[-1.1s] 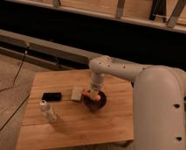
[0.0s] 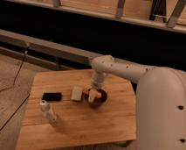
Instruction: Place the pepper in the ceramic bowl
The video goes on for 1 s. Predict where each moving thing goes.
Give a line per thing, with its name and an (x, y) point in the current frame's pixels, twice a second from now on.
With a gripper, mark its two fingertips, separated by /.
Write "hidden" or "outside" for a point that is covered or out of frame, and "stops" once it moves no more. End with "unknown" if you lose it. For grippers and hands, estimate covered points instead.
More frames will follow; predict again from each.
orange pepper: (93, 94) (94, 100) (94, 100)
robot's right gripper: (90, 102)/(96, 90) (89, 100)/(95, 87) (87, 98)/(93, 85)

